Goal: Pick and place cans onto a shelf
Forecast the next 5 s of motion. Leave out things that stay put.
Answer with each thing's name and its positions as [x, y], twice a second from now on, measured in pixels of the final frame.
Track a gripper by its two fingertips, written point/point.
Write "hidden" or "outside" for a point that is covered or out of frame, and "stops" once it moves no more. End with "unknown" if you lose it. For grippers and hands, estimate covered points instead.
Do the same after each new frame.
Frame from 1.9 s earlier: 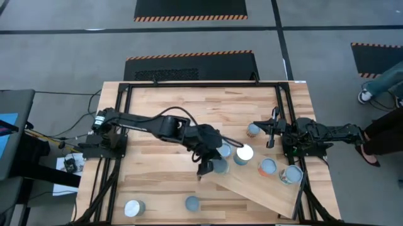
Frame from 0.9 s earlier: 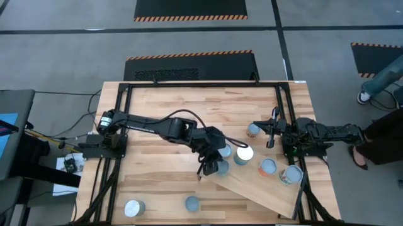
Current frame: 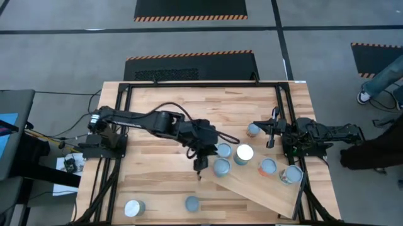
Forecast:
green can with blue-grey lid: [221, 168] [221, 168] [221, 168] [221, 168] [221, 168] [221, 168] [221, 168] [222, 166] [223, 163] [239, 181] [277, 194]
robot's left gripper: [217, 151]/[217, 154] [200, 147]/[200, 148] [176, 134]/[176, 134] [174, 134]/[174, 135] [174, 138]/[174, 138] stops
robot's right gripper: [254, 122]/[254, 122] [254, 121]/[254, 121] [265, 120]/[265, 119] [256, 124]/[256, 124] [233, 145]/[232, 143] [227, 174]/[225, 165] [226, 177]/[224, 168] [226, 174]/[225, 169] [225, 170]/[225, 169] [243, 190]/[242, 190] [275, 198]/[275, 198]

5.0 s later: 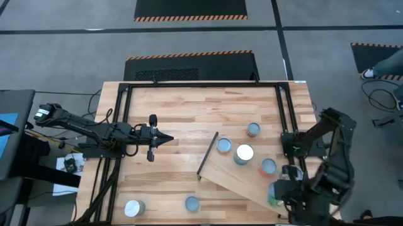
robot's left gripper: [174, 138]/[174, 138] [174, 138]/[174, 138] [174, 138]/[174, 138] [174, 138]/[174, 138] [174, 138]/[174, 138] [174, 138]/[174, 138] [174, 140]/[174, 140] [177, 134]/[177, 134] [175, 130]/[175, 130] [173, 120]/[173, 120] [173, 118]/[173, 118]
robot's right gripper: [275, 198]/[275, 198] [283, 199]/[283, 199] [282, 197]/[282, 195] [282, 198]/[282, 194] [282, 196]/[283, 192] [281, 197]/[282, 193] [266, 171]/[266, 171] [268, 117]/[268, 117] [261, 111]/[261, 111] [253, 120]/[253, 120] [254, 126]/[258, 125]

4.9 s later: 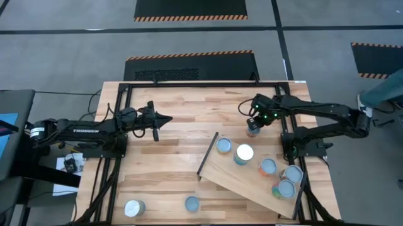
orange striped can: [253, 130] [253, 130] [252, 130] [250, 125] [263, 106] [263, 142] [260, 177] [258, 183] [260, 183] stops
robot's right gripper: [254, 124]/[256, 124] [253, 127]/[258, 126] [255, 127]/[256, 126] [253, 122]/[253, 122] [269, 102]/[269, 102] [268, 132]/[268, 132] [266, 173]/[266, 172] [262, 179]/[263, 178] [264, 178]/[264, 178] stops

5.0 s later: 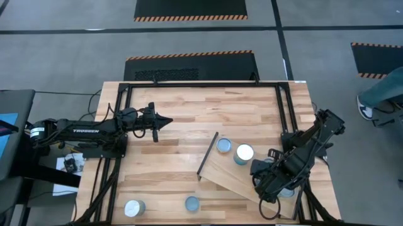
robot's left gripper: [173, 120]/[173, 120] [173, 120]/[173, 120] [173, 120]/[173, 120] [173, 120]/[173, 120] [173, 120]/[173, 120] [173, 120]/[173, 120] [173, 120]/[173, 120] [173, 121]/[173, 121] [175, 141]/[175, 141] [161, 159]/[161, 159] [145, 187]/[143, 192]
robot's right gripper: [263, 178]/[264, 175] [266, 184]/[266, 183] [261, 185]/[261, 184] [263, 182]/[263, 182] [264, 180]/[264, 180] [262, 178]/[263, 178] [262, 178]/[262, 177] [262, 177]/[262, 177] [247, 173]/[247, 173] [251, 163]/[251, 163] [248, 165]/[248, 164]

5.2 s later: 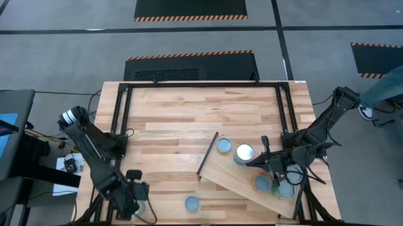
pale green can with silver lid: [135, 208] [139, 207] [144, 206] [149, 205] [186, 189] [224, 173] [229, 171] stops
robot's left gripper: [138, 197]/[137, 203] [138, 196]/[137, 201] [140, 199]/[139, 202] [147, 198]/[147, 198] [187, 168]/[187, 168] [218, 162]/[218, 162] [224, 160]/[224, 160] [226, 161]/[226, 161] [226, 160]/[227, 162] [218, 160]/[218, 161] [192, 154]/[192, 154]
robot's right gripper: [247, 165]/[247, 165] [247, 166]/[247, 166] [247, 166]/[247, 166] [247, 166]/[247, 166] [247, 166]/[247, 165] [255, 165]/[255, 165] [256, 165]/[256, 165] [256, 165]/[256, 165] [256, 165]/[256, 165] [255, 163]/[254, 162] [235, 163]/[235, 163]

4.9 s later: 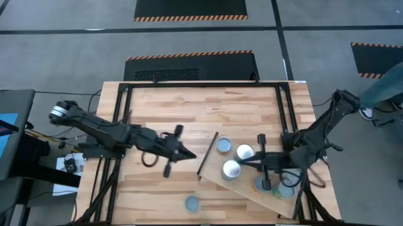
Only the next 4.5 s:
robot's left gripper: [198, 157]/[198, 157] [176, 141]/[176, 141] [175, 140]/[175, 140] [175, 140]/[175, 140] [175, 141]/[175, 141] [175, 141]/[175, 141] [175, 162]/[175, 162] [182, 183]/[182, 183] [182, 203]/[181, 204] [188, 203]/[185, 206]
robot's right gripper: [239, 162]/[239, 162] [226, 169]/[226, 169] [228, 173]/[228, 172] [232, 175]/[232, 175] [233, 175]/[233, 173] [234, 177]/[234, 175] [254, 170]/[253, 169] [262, 155]/[262, 155] [266, 150]/[266, 150] [264, 153]/[264, 153]

